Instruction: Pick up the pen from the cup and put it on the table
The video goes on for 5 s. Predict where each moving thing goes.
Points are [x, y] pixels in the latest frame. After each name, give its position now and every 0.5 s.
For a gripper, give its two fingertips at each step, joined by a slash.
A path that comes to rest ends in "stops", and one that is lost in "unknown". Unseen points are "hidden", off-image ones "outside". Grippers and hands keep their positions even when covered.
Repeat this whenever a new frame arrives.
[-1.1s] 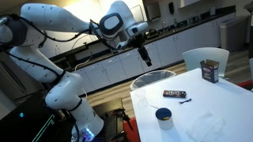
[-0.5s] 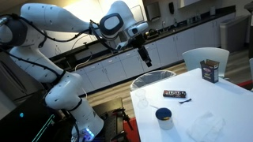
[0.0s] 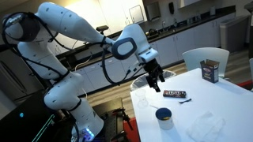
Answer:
yellow pen: [165, 120] [165, 120] [165, 120] [165, 120] [165, 120] [165, 120] [165, 120] [164, 114] [171, 108] [177, 105] [183, 102]
gripper: [159, 91]/[163, 82] [162, 102]/[167, 92] [159, 108]/[165, 100] [159, 113]/[165, 106] [163, 118]/[168, 113] [163, 120]/[169, 115] [166, 119]/[168, 118] [166, 113]/[168, 112] [171, 107]/[173, 105] [185, 111]/[187, 109] [185, 105]/[187, 103]

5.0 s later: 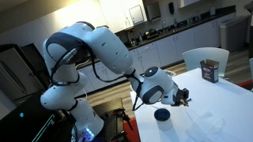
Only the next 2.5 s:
yellow pen: [183, 102] hidden hidden hidden [189, 114] [189, 114]
gripper: [185, 105]/[187, 103] [197, 111]/[199, 110] [191, 110]/[193, 109] [188, 115]/[191, 113] [186, 117]/[195, 111] [180, 109]/[190, 100]

